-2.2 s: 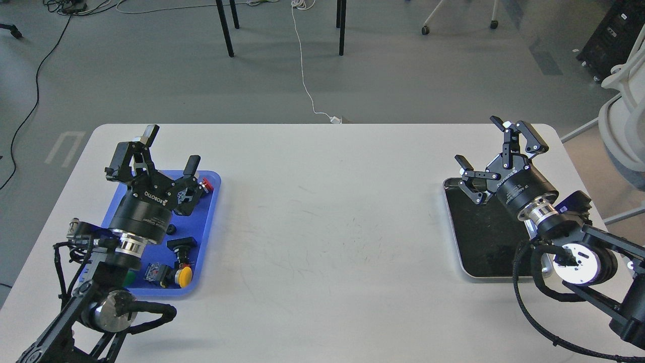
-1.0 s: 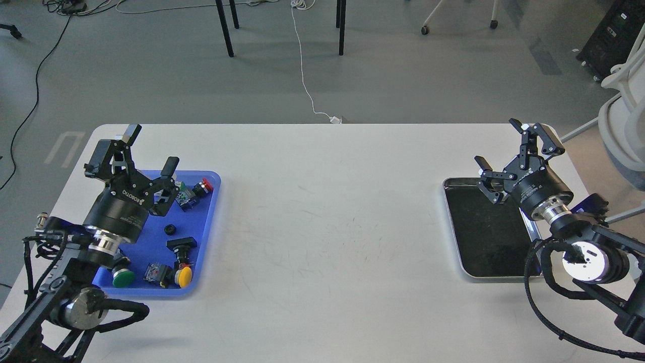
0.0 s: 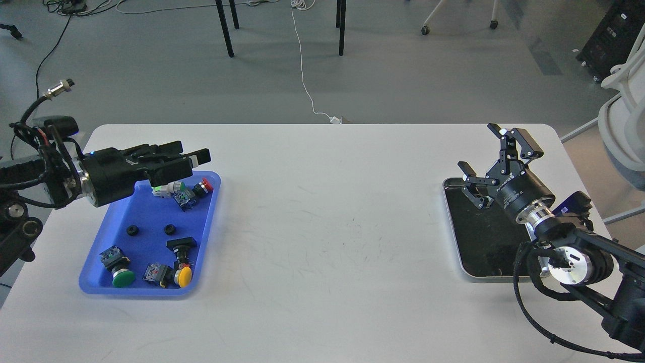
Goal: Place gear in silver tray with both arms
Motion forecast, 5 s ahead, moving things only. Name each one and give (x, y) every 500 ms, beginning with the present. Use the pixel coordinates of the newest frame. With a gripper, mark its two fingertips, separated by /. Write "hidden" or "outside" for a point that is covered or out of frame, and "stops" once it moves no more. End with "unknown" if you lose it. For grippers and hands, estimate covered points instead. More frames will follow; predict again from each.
small black gear: (132, 230) (132, 230) (132, 230) (132, 230) (133, 230) (148, 217) (216, 155) (314, 203) (366, 242) (357, 245) (355, 246)
robot's left gripper: (208, 151)/(183, 146) (164, 204)/(139, 183) (142, 232)/(123, 214) (141, 235)/(123, 219) (141, 235)/(131, 226) (141, 229)/(136, 225) (207, 156)/(202, 150) (341, 210)/(338, 204) (377, 247)/(375, 240) (365, 248)/(361, 236) (379, 255)/(368, 221)
robot's right gripper: (490, 125)/(462, 160) (489, 126)/(461, 161) (489, 126)/(461, 160) (488, 125)/(460, 160) (488, 125)/(460, 159) (489, 125)/(461, 159) (488, 111)/(459, 147) (459, 13)/(434, 62) (447, 5)/(426, 55) (450, 13)/(430, 62) (459, 18)/(438, 67)

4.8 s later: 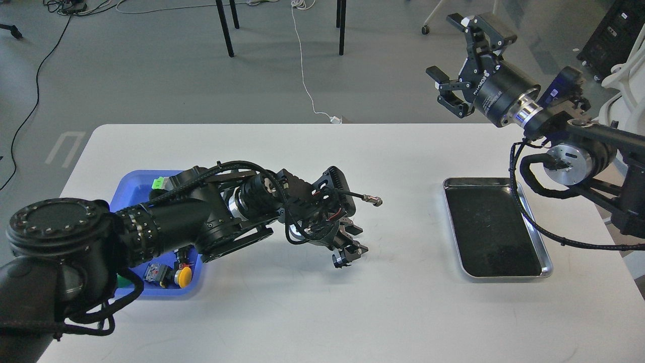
small black gear: (355, 246) (355, 246) (355, 246) (355, 246) (355, 246) (355, 246) (355, 246) (356, 245) (422, 187) (502, 201) (483, 210)
robot's left gripper: (366, 258)/(355, 226) (355, 185)/(331, 171) (205, 101)/(224, 135) (174, 91)/(205, 125) (169, 92)/(201, 126) (169, 93)/(201, 127) (164, 92)/(198, 126) (164, 92)/(197, 126) (163, 92)/(196, 126) (168, 95)/(200, 129) (169, 95)/(201, 129)
robot's right gripper: (450, 18)/(430, 66) (486, 59)/(467, 103) (429, 147)/(443, 168) (370, 235)/(392, 211) (351, 261)/(363, 228) (351, 262)/(359, 237) (352, 256)/(356, 244) (356, 252)/(357, 248) (421, 187)/(424, 183) (497, 203)/(500, 199) (478, 219)/(499, 193)

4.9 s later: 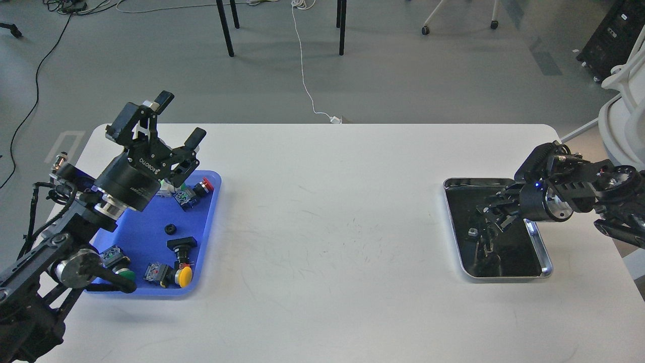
small black gear: (170, 230) (170, 230) (170, 230) (170, 230) hidden hidden hidden hidden (173, 227) (169, 221) (159, 185)
robot's left gripper: (169, 95)/(201, 129) (169, 95)/(199, 129) (217, 144)/(210, 161) (188, 215)/(162, 193) (199, 219)/(176, 198) (193, 227)/(170, 208) (185, 227)/(162, 210) (186, 232)/(166, 219) (178, 231)/(174, 228) (170, 227)/(165, 224) (163, 184)/(158, 181)
robot's right gripper: (478, 219)/(497, 194) (456, 134)/(485, 127) (477, 93)/(461, 130) (481, 98)/(460, 135) stops

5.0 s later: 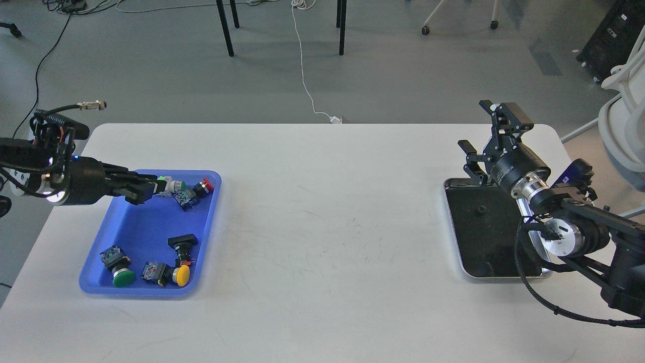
small black gear: (158, 184) (324, 189) (379, 237) (362, 246) hidden (347, 253) stops
robot's left gripper: (166, 183)/(161, 180) (326, 190)/(323, 184) (384, 239)/(382, 232) (357, 256)/(353, 245) (369, 259)/(356, 226) (266, 127)/(250, 140) (161, 111)/(179, 144) (158, 110)/(178, 142) (158, 112)/(178, 145) (159, 123)/(179, 155) (158, 123)/(178, 155)
robot's right gripper: (483, 102)/(462, 138) (481, 63)/(458, 102) (441, 1)/(422, 49) (437, 13)/(420, 59) (446, 14)/(428, 59) (418, 113)/(430, 138) (353, 217)/(377, 200) (333, 260)/(347, 226) (344, 259)/(356, 228) (339, 266)/(347, 246) (344, 258)/(347, 250)

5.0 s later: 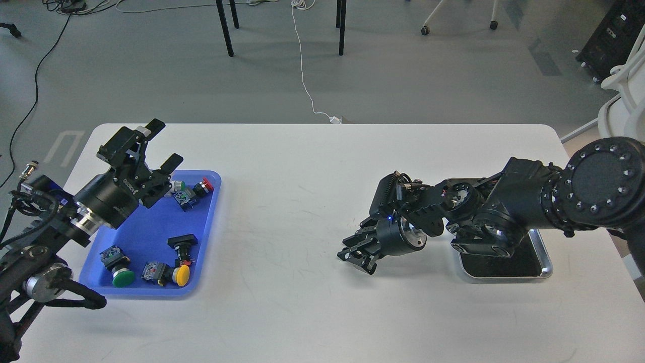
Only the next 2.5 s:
small black gear: (347, 251) (340, 231) (442, 230) (491, 233) stops
robot's left gripper: (158, 123)/(177, 155) (155, 120)/(175, 152) (160, 121)/(180, 153) (168, 121)/(189, 153) (168, 121)/(188, 153) (176, 115)/(199, 147)
robot's right gripper: (344, 258)/(347, 250) (341, 243)/(343, 238) (455, 211)/(458, 206) (488, 234)/(494, 227) (478, 234)/(501, 209) (468, 95)/(485, 116)

